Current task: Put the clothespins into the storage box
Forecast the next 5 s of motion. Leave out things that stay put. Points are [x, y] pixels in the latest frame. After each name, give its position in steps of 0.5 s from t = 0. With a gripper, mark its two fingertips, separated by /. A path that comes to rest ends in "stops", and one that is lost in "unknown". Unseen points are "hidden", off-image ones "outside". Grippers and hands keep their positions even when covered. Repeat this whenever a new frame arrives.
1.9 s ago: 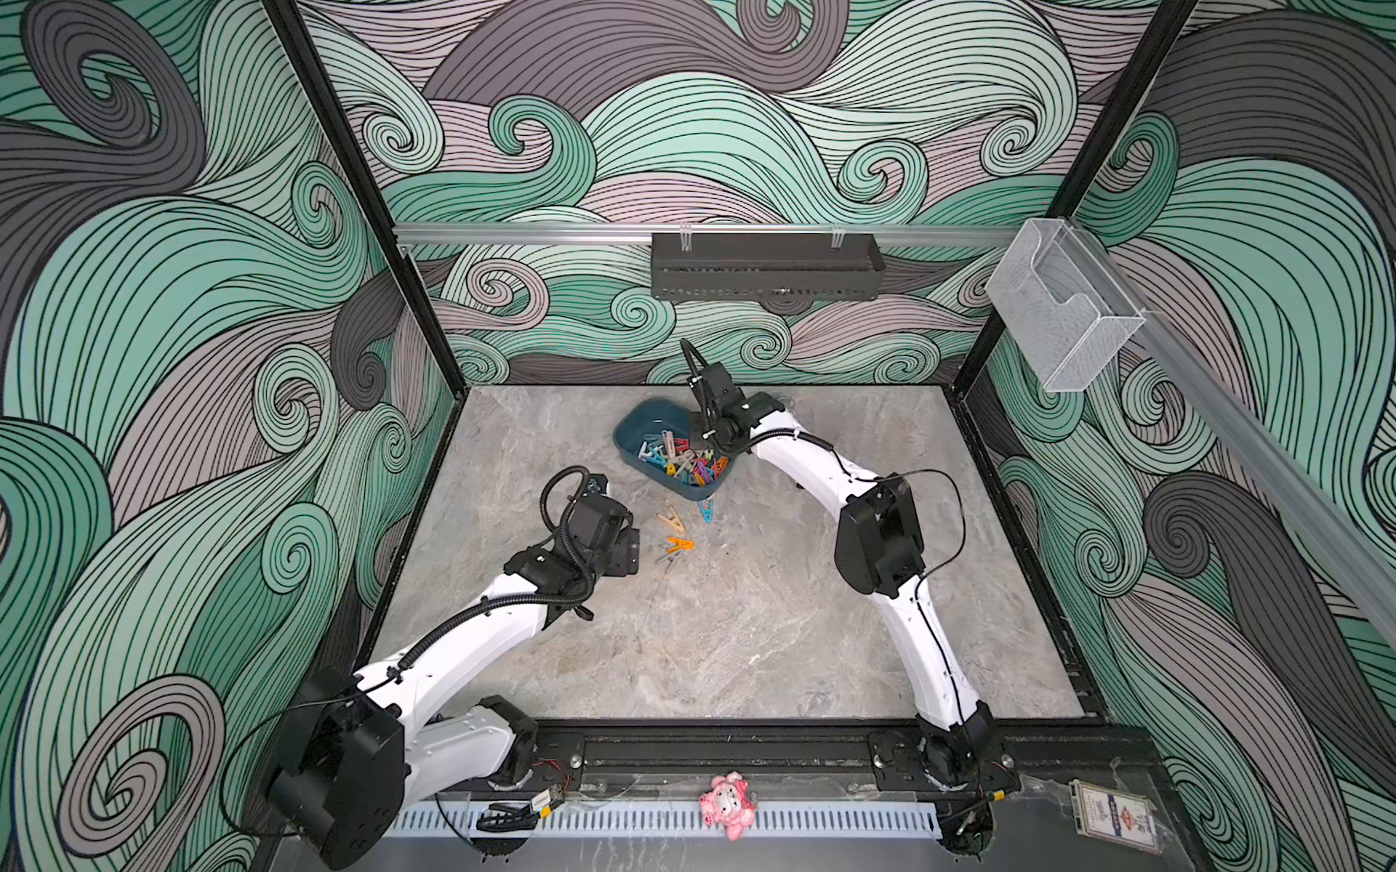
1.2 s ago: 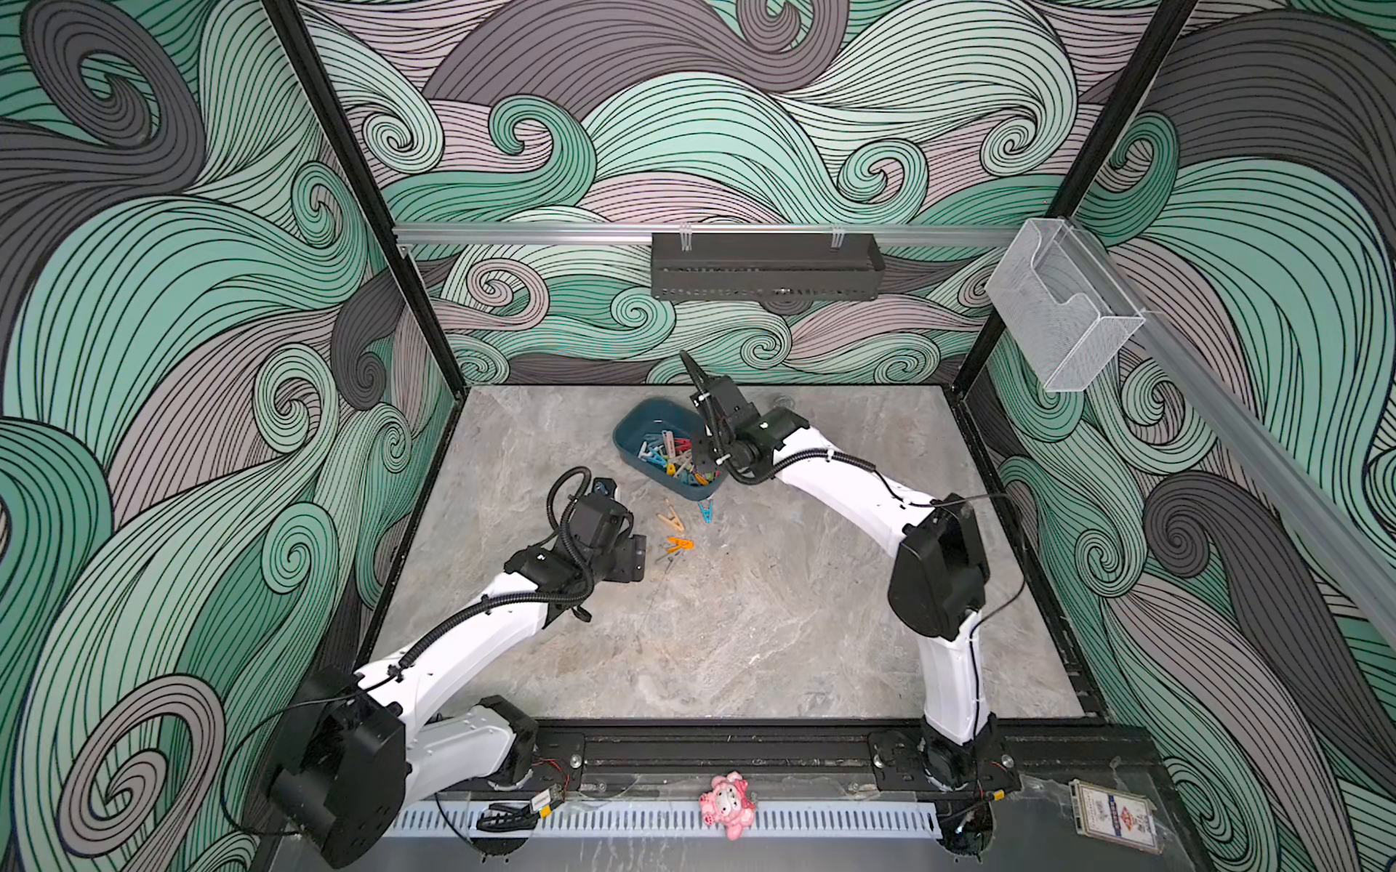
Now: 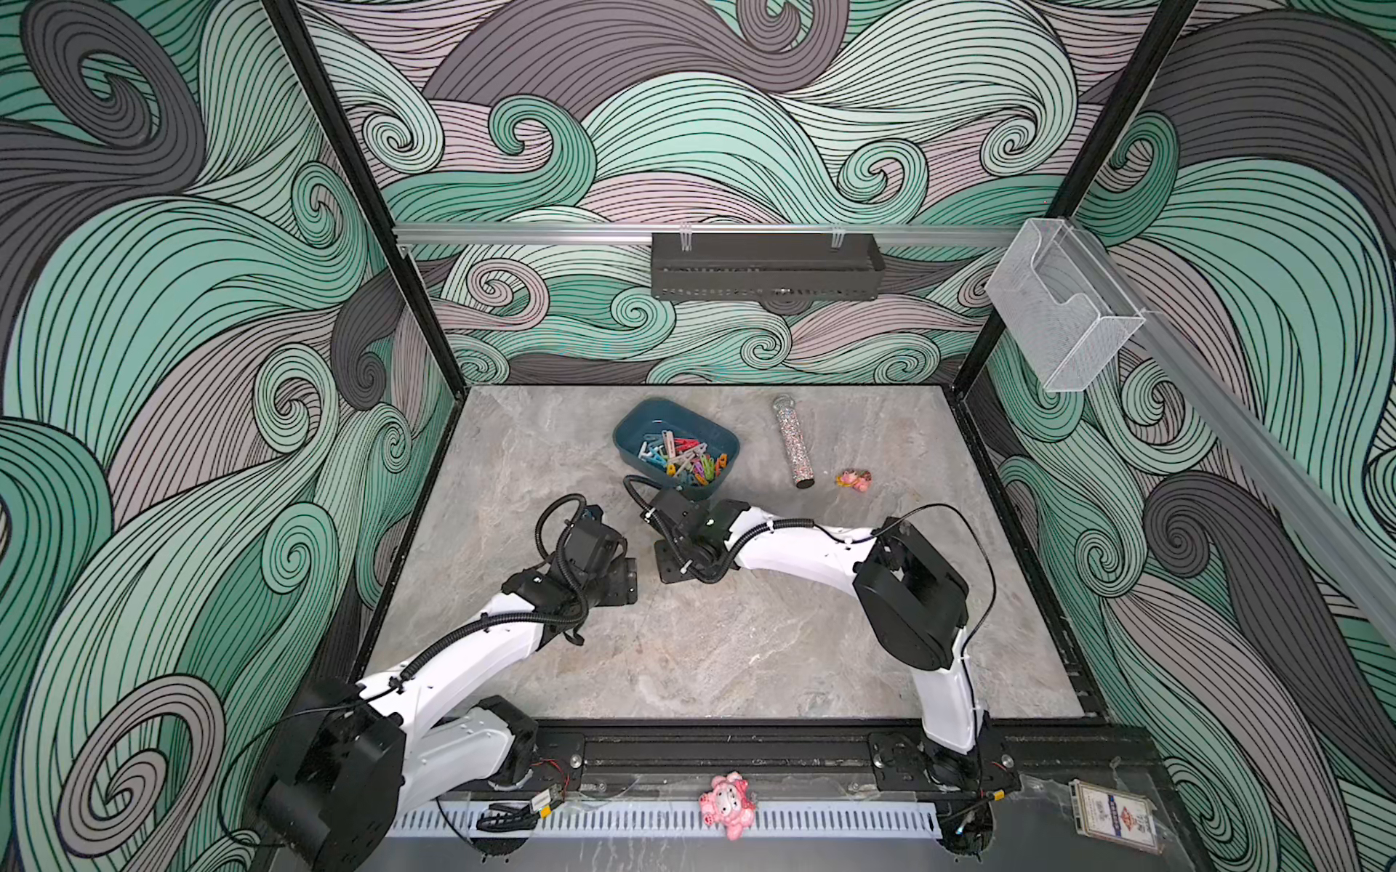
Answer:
grey clothespin: hidden [667, 554] hidden hidden hidden hidden hidden hidden hidden hidden [667, 451]
robot's left gripper: [590, 576]/[633, 574] [635, 570]/[657, 573] [650, 565]/[665, 570] [653, 567]/[664, 571] [660, 562]/[667, 565] [667, 564]/[668, 565] [663, 509]/[664, 509] [671, 449]/[672, 450] [663, 441]/[682, 446] [641, 495]/[660, 497] [615, 556]/[644, 554]
robot's right gripper: [666, 567]/[687, 564] [729, 542]/[751, 542] [725, 554]/[754, 553] [706, 579]/[751, 560] [705, 578]/[749, 559] [703, 589]/[747, 570] [694, 577]/[737, 555] [690, 571]/[733, 549] [683, 542]/[727, 526] [706, 548]/[751, 534] [727, 531]/[774, 520]

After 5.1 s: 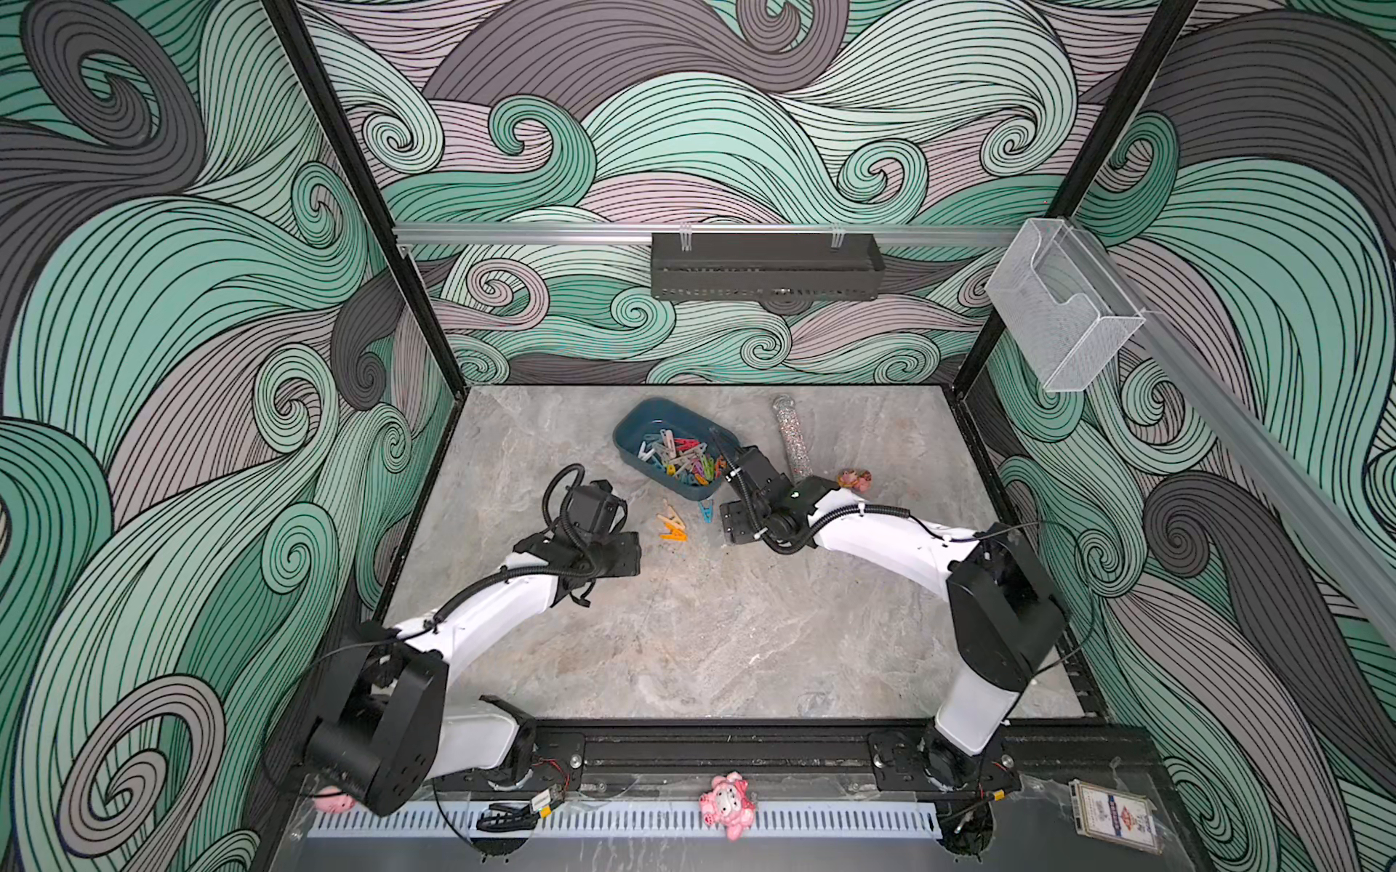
blue clothespin: [707, 510] hidden hidden [713, 523] [718, 523] [719, 501] [713, 464] hidden hidden hidden hidden
robot's left gripper: [607, 554]/[639, 551] [599, 549]/[633, 544] [603, 548]/[637, 543] [604, 548]/[638, 544] [604, 548]/[638, 544] [612, 539]/[645, 536] [619, 515]/[652, 512] [587, 511]/[625, 506] [551, 562]/[590, 551] [569, 557]/[607, 547] [572, 557]/[610, 548]
robot's right gripper: [728, 525]/[768, 517] [708, 518]/[728, 519] [704, 505]/[717, 506] [708, 504]/[716, 505] [720, 510]/[721, 510] [715, 478]/[717, 478] [707, 438]/[719, 439] [685, 478]/[698, 476] [663, 528]/[675, 523] [662, 500]/[672, 497] [669, 510]/[672, 509]

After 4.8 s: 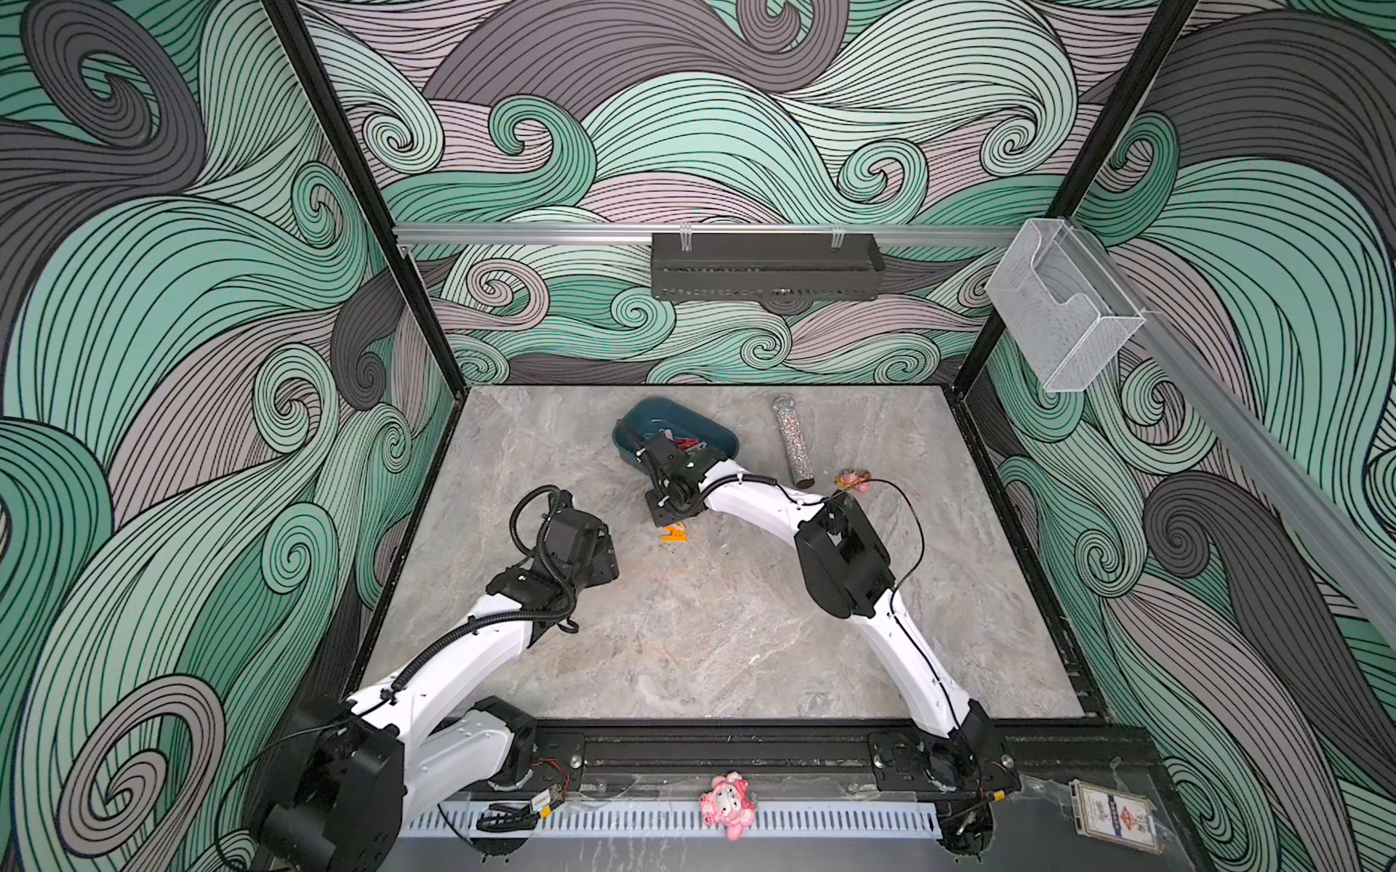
pale orange clothespin: [672, 521] [674, 525] [698, 475] [700, 469] [700, 469] [698, 472] hidden hidden hidden hidden hidden
robot's left gripper: [571, 557]/[609, 548] [574, 551]/[612, 543] [597, 512]/[634, 508] [618, 508]/[654, 507] [618, 509]/[654, 508] [618, 509]/[654, 508] [586, 522]/[624, 518] [570, 563]/[609, 556] [580, 576]/[618, 569] stops
robot's right gripper: [666, 511]/[675, 508] [672, 507]/[674, 506] [682, 453]/[684, 453] [696, 446]/[698, 445] [696, 443]/[697, 442] [693, 444]/[706, 442] [679, 510]/[692, 504] [663, 537]/[677, 528] stops

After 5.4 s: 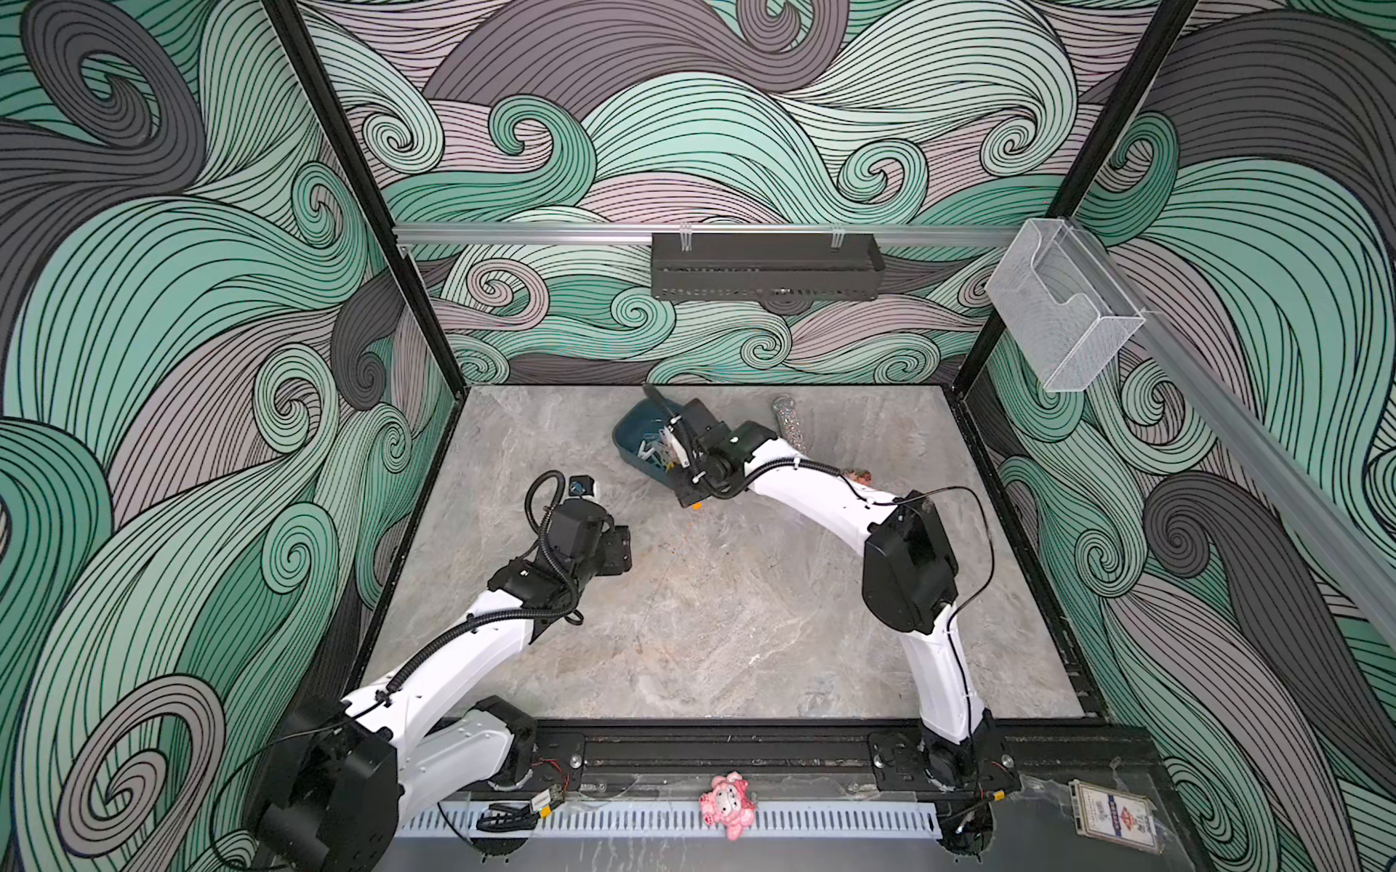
orange clothespin: [696, 504] [715, 462] stops
robot's left gripper: [590, 536]/[629, 534] [624, 488]/[660, 489] [636, 478]/[672, 480] [628, 480]/[664, 483] [580, 508]/[622, 511] [531, 515]/[578, 512] [496, 519]/[542, 512] [501, 515]/[544, 507] stops
robot's right gripper: [687, 487]/[688, 487] [708, 435]/[709, 435] [702, 435]/[709, 433] [717, 454]/[728, 451] [785, 508]/[820, 502] [872, 501]/[935, 506] [908, 512]/[969, 528] [895, 509]/[951, 522] [881, 500]/[934, 508] stops

